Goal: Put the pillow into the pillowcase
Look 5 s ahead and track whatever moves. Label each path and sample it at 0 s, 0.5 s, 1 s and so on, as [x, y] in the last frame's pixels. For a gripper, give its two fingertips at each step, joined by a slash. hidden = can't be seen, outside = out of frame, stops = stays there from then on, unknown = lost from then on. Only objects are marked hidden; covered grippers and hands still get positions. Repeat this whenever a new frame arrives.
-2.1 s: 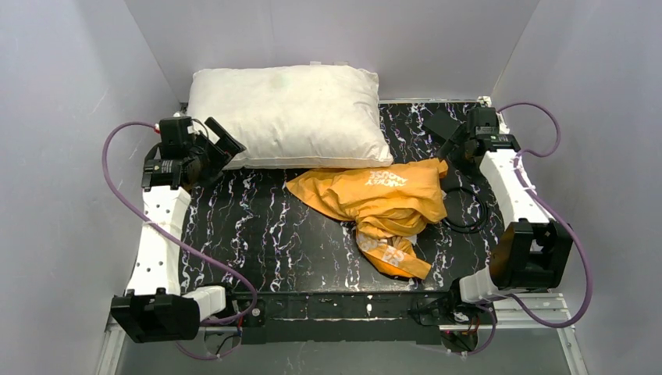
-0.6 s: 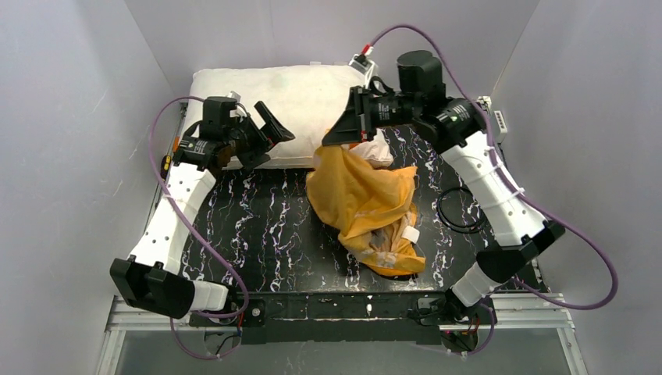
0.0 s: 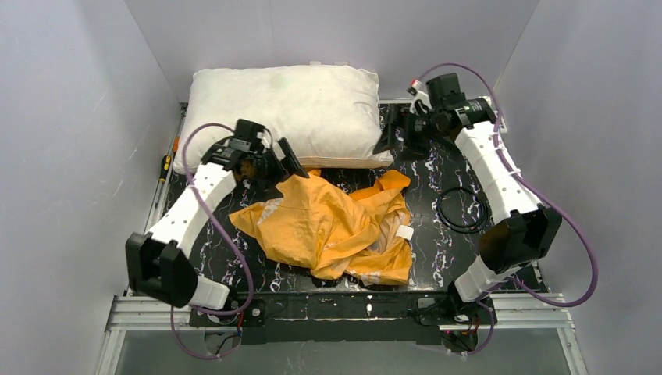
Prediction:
white pillow: [284, 118] [284, 118] [284, 118] [339, 121] [398, 124] [414, 133] [417, 144] stops
orange Mickey Mouse pillowcase: [331, 229] [330, 229] [329, 230] [325, 230] [322, 231] [306, 224] [287, 214] [267, 196] [261, 174] [295, 154] [344, 135]
robot's left gripper: [283, 192]/[307, 177] [303, 210]/[303, 210] [278, 208]/[278, 208] [261, 211]/[261, 211] [269, 208]/[269, 208] [253, 186]/[253, 186] [232, 161]/[232, 161] [227, 136]/[227, 136] [235, 91]/[235, 91] [274, 61]/[289, 43] [275, 178]/[292, 158]
robot's right gripper: [372, 151]/[396, 159] [391, 177]/[414, 188] [373, 130]/[389, 143] [388, 113]/[388, 113] [506, 98]/[506, 98] [470, 78]/[485, 97] [355, 116]/[374, 118] [297, 180]/[311, 169] [276, 169]/[276, 169] [400, 50]/[401, 50] [407, 116]/[427, 130]

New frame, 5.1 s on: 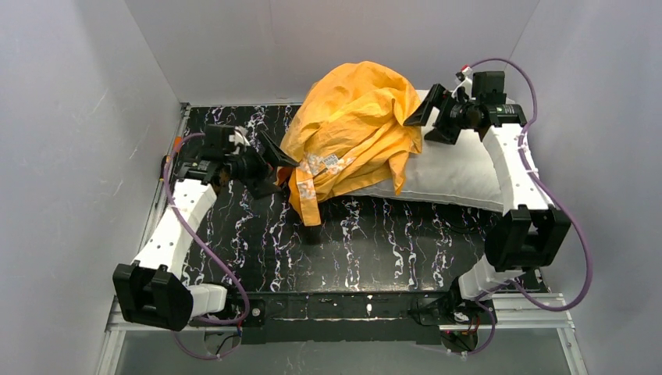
orange Mickey Mouse pillowcase: [351, 133] [331, 122] [305, 109] [274, 115] [243, 126] [225, 130] [210, 131] [230, 170] [261, 222] stops
robot's left gripper: [281, 186]/[297, 166] [310, 201]/[318, 194] [274, 141]/[274, 141] [152, 53]/[152, 53] [116, 55]/[116, 55] [107, 13]/[107, 13] [82, 78]/[82, 78] [188, 225]/[188, 225] [201, 269]/[220, 239] [247, 242]/[271, 223] [287, 246]/[297, 242]
robot's right gripper: [404, 122]/[424, 136] [385, 164]/[404, 173] [368, 105]/[368, 105] [361, 7]/[361, 7] [336, 11]/[336, 11] [299, 24]/[299, 24] [300, 57]/[300, 57] [351, 211]/[351, 211] [383, 238]/[395, 236] [370, 198]/[395, 192] [311, 161]/[328, 158]

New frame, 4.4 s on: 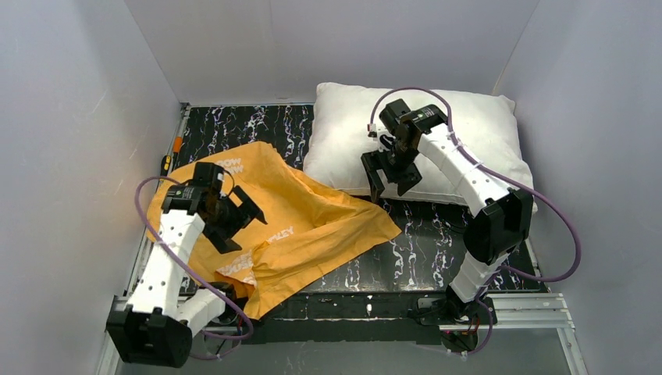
orange Mickey Mouse pillowcase: [263, 225] [263, 225] [263, 225] [257, 220] [251, 216] [246, 212] [244, 211] [244, 210] [247, 214] stops
robot's left gripper: [241, 244]/[264, 223] [286, 244]/[299, 239] [288, 258]/[288, 258] [287, 267]/[287, 267] [276, 237]/[300, 227] [284, 226]/[292, 224] [294, 238]/[294, 238] [288, 258]/[299, 256] [281, 210]/[310, 209] [306, 173]/[335, 171] [302, 177]/[330, 172]
robot's right gripper: [373, 201]/[398, 195] [321, 162]/[339, 159] [280, 182]/[293, 178] [269, 146]/[269, 146] [278, 127]/[294, 130] [317, 190]/[336, 183] [312, 192]/[312, 192] [307, 155]/[316, 155] [364, 118]/[392, 115] [383, 121]/[395, 121] [411, 97]/[411, 97]

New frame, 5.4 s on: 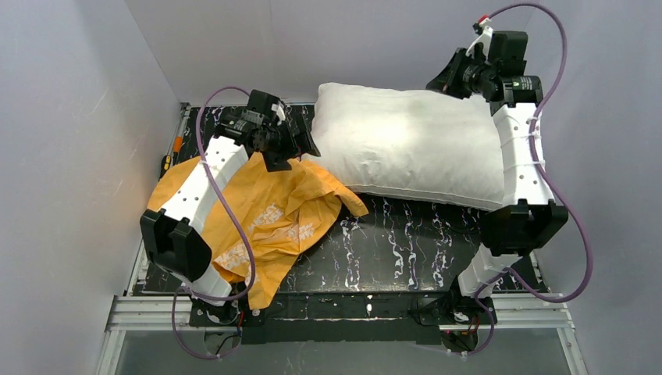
white pillow: [419, 146] [423, 140] [426, 134] [424, 154] [420, 173] [411, 177] [416, 180] [421, 183] stops
robot's left gripper: [293, 165]/[319, 155] [310, 143]/[332, 132] [347, 90]/[347, 90] [353, 102]/[353, 102] [311, 169]/[327, 155] [298, 162]/[313, 143] [342, 140]/[342, 140] [338, 135]/[338, 135] [337, 126]/[337, 126] [337, 113]/[337, 113] [286, 92]/[310, 93]
robot's right gripper: [428, 85]/[429, 86] [407, 129]/[426, 136] [408, 124]/[431, 132] [413, 78]/[438, 87] [401, 90]/[423, 98] [385, 100]/[406, 106] [357, 95]/[374, 98] [333, 106]/[341, 104] [341, 122]/[344, 120] [338, 126]/[338, 124] [348, 120]/[348, 120]

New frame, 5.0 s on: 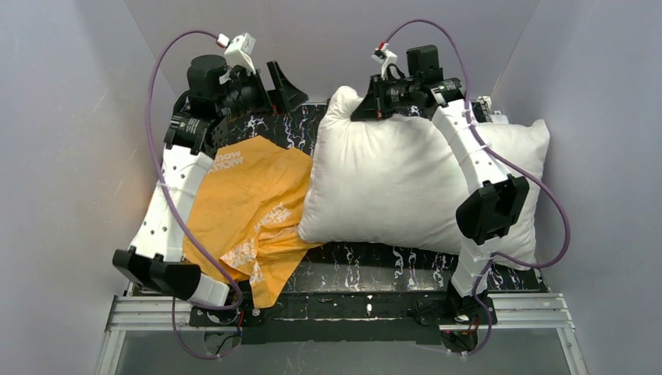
white pillow: [422, 183] [442, 173] [446, 170] [445, 170] [440, 177] [430, 178] [427, 167] [423, 166] [414, 184] [414, 198] [420, 204]
orange Mickey Mouse pillowcase: [250, 212] [250, 212] [250, 212] [250, 211] [249, 203] [247, 197] [249, 189] [253, 184] [254, 193] [257, 217] [257, 234]
robot's left gripper: [280, 96]/[306, 97] [278, 197]/[303, 195] [295, 212]/[316, 215] [300, 201]/[300, 201] [291, 159]/[291, 159] [298, 141]/[298, 141] [303, 131]/[303, 131] [307, 119]/[307, 119] [303, 120]/[303, 120] [275, 149]/[289, 137] [294, 186]/[311, 175]
robot's right gripper: [353, 117]/[354, 117] [408, 88]/[408, 88] [432, 86]/[432, 86] [436, 88]/[437, 88] [399, 107]/[400, 107] [374, 104]/[375, 104] [376, 73]/[377, 73] [362, 75]/[363, 76] [332, 119]/[332, 119] [337, 156]/[337, 157] [341, 159]/[341, 160]

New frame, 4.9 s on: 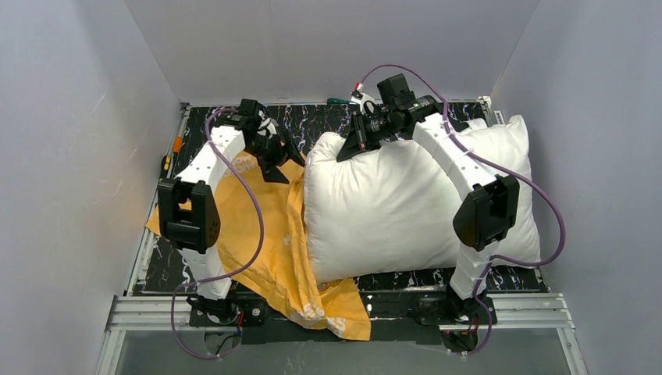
white pillow: [419, 204] [424, 206] [441, 183] [432, 187] [423, 193] [415, 196] [414, 193] [413, 194] [404, 196] stops
orange Mickey Mouse pillowcase: [257, 234] [257, 235] [264, 206] [260, 202] [256, 198] [253, 194] [251, 188] [251, 186] [249, 185] [249, 182] [249, 178]
robot's left gripper: [290, 180]/[306, 168] [314, 184]/[314, 184] [308, 135]/[308, 135] [309, 133]/[309, 133] [306, 108]/[306, 108] [312, 107]/[312, 107] [309, 102]/[309, 102] [317, 99]/[317, 99] [321, 102]/[321, 102] [335, 102]/[335, 102] [342, 102]/[344, 100]
robot's right gripper: [340, 160]/[340, 160] [345, 158]/[346, 158] [377, 101]/[377, 101] [342, 114]/[343, 114] [329, 144]/[329, 144] [318, 158]/[319, 158] [329, 135]/[329, 135] [313, 143]/[313, 143] [304, 136]/[304, 136] [306, 129]/[306, 129] [306, 129]/[306, 129]

